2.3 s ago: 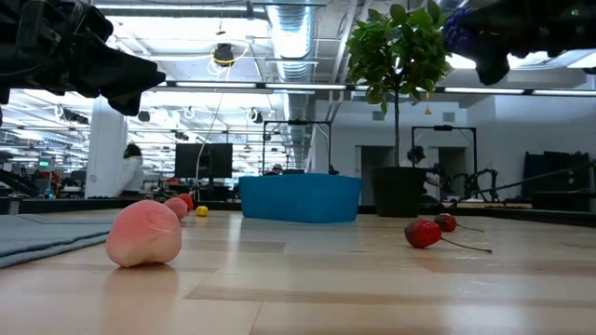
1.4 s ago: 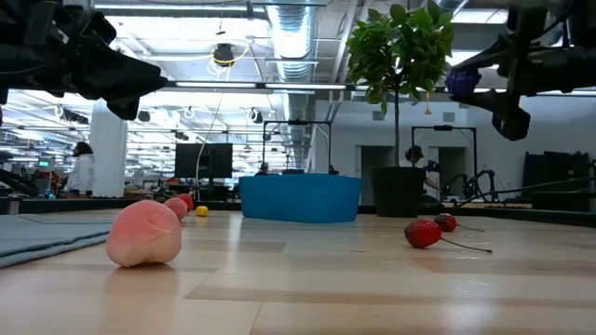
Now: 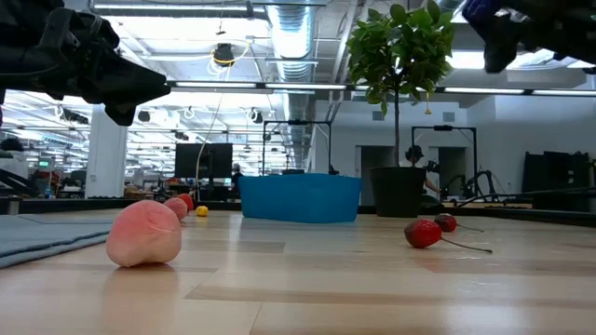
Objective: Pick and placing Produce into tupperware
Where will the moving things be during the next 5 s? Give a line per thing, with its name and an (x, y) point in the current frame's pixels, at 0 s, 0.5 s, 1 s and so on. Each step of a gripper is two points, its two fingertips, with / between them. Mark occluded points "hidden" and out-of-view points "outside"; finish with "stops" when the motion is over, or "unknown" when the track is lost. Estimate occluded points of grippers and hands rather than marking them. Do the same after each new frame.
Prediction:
purple grape bunch: (481, 9) (464, 27) (430, 50) (378, 71) (333, 106) (317, 149) hidden hidden hidden hidden hidden
robot's left gripper: (169, 91)/(165, 84) (168, 98)/(164, 91) (168, 98)/(164, 91) (168, 98)/(164, 91) (168, 98)/(164, 91) (167, 102)/(163, 95) stops
robot's right gripper: outside/(465, 12) (460, 22)/(451, 26) (420, 66)/(421, 62) (358, 68)/(364, 76) (314, 108)/(326, 118) (302, 157)/(316, 165) (299, 181)/(314, 190) (299, 181)/(314, 191) (295, 178)/(311, 190) (288, 143)/(301, 159) outside/(314, 28)

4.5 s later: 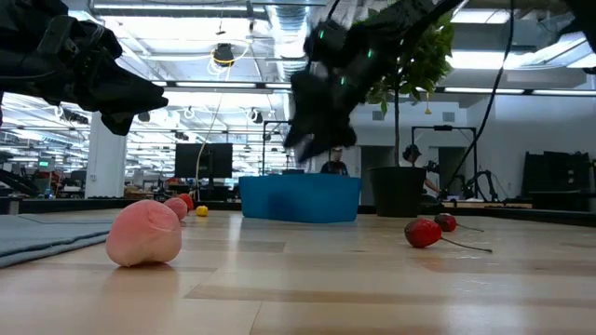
robot's left gripper: (167, 103)/(163, 96) (167, 103)/(163, 96) (167, 103)/(163, 95) (167, 103)/(163, 95) (167, 103)/(163, 96) (167, 104)/(163, 97) (169, 93)/(164, 86) (176, 100)/(168, 93) (198, 126)/(187, 122) (217, 162)/(182, 156) (182, 148)/(131, 127)
robot's right gripper: (288, 143)/(301, 159) outside/(314, 28) outside outside/(435, 0) (484, 13)/(451, 42) (507, 39)/(474, 66) (516, 80)/(483, 106) (527, 78)/(488, 104) (536, 75)/(494, 102) (546, 71)/(500, 100) (545, 76)/(500, 104)

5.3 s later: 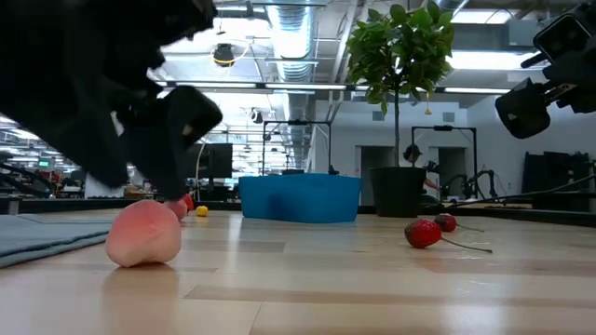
pink peach: (144, 234) (144, 234) (145, 231) (163, 208) (164, 135) (166, 61) (162, 7) (145, 38) (153, 84) (152, 85) (153, 72)
robot's left gripper: (177, 192)/(122, 182) (176, 218)/(118, 212) (167, 239)/(125, 236) (188, 213)/(157, 210) (242, 68)/(228, 58) outside (170, 11)/(164, 3) (152, 40)/(147, 33) (157, 86)/(157, 83) (156, 84)/(157, 90) (157, 74)/(158, 74)

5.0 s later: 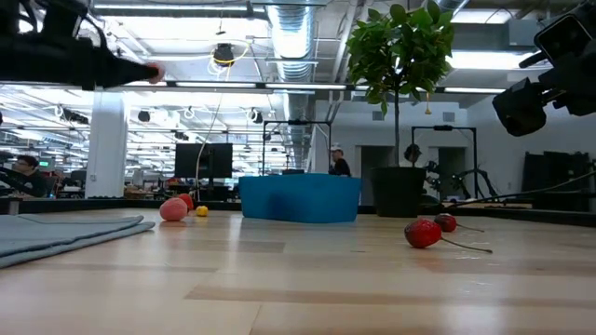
pink peach: (153, 72) (156, 69) (159, 66) (185, 79) (243, 107) (281, 152) hidden hidden hidden hidden hidden
robot's left gripper: (157, 74)/(158, 74) (156, 57)/(155, 46) (161, 64)/(161, 54) (188, 83)/(190, 76) (246, 107)/(250, 102) (285, 154)/(290, 150) (290, 177)/(296, 172) (297, 157)/(305, 145) (285, 31)/(283, 10) outside (179, 11)/outside
robot's right gripper: (540, 82)/(496, 106) (540, 82)/(496, 106) (534, 84)/(491, 105) (534, 84)/(491, 105) (534, 85)/(492, 106) (535, 85)/(492, 107) (535, 85)/(492, 107) (536, 85)/(493, 107) (531, 63)/(489, 89) (530, 54)/(488, 83) (507, 51)/(475, 77)

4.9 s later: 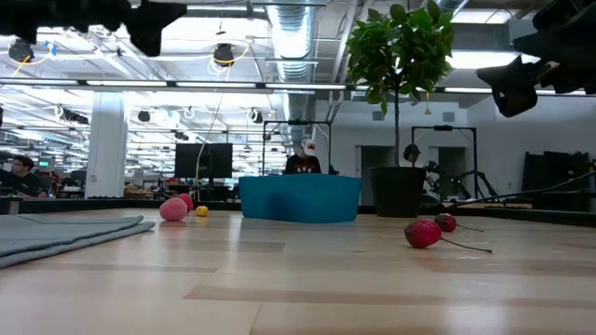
yellow toy vegetable: hidden hidden hidden hidden hidden hidden hidden hidden hidden (376, 235) (333, 232)
robot's left gripper: (185, 7)/outside (161, 28)/(135, 8) (164, 58)/(143, 40) (166, 68)/(146, 50) (165, 71)/(145, 53) (165, 71)/(145, 52) (165, 71)/(145, 52) (165, 73)/(145, 54) (164, 75)/(144, 57) (163, 85)/(143, 66) (163, 85)/(143, 66)
robot's right gripper: (514, 47)/(479, 74) (505, 51)/(474, 76) (494, 62)/(469, 86) (533, 58)/(494, 92) outside/(549, 127) outside outside outside outside outside outside

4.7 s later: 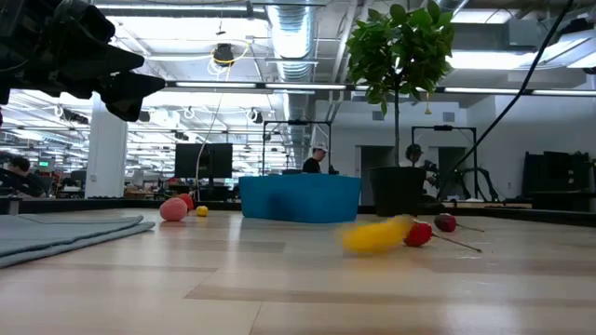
red cherry with stem: (416, 233) (416, 232) (415, 232) (415, 232) (415, 232) (415, 232) (406, 222) (367, 179) (356, 117) (394, 34) (435, 21)
yellow toy vegetable: (376, 235) (305, 229) (291, 228) stops
robot's right gripper: outside outside (491, 189)/(459, 186) (428, 181)/(427, 191) (448, 217)/(445, 219) (442, 236)/(439, 235) (444, 243)/(442, 241) (402, 205)/(402, 205) (356, 103)/(356, 104) (394, 17)/(394, 18) (442, 40)/(442, 40)

